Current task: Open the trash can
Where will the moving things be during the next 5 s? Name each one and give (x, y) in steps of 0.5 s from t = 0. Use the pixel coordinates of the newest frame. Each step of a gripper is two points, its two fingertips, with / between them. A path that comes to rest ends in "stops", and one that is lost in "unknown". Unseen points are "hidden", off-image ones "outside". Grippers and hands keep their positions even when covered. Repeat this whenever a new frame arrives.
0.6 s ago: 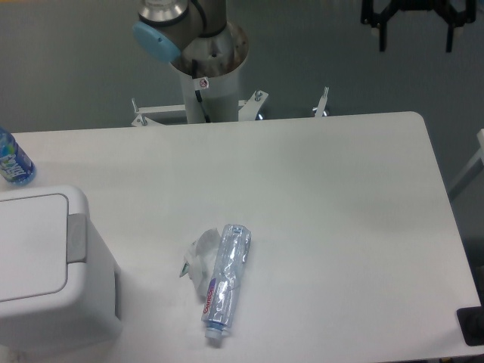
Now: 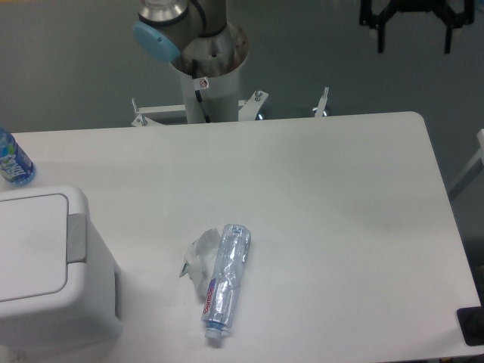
white trash can lid: (32, 247) (32, 247) (32, 247) (32, 247) (32, 247) (32, 247) (32, 247) (32, 247) (32, 247) (24, 238) (9, 221)
gripper: (452, 46)/(388, 48) (417, 75)/(353, 80) (330, 137)/(269, 144) (251, 193)/(190, 203) (201, 214)/(140, 221) (174, 223)/(112, 228) (159, 227)/(97, 231) (150, 232)/(88, 236) (147, 232)/(85, 236) (144, 232)/(82, 236) (144, 235)/(83, 239)

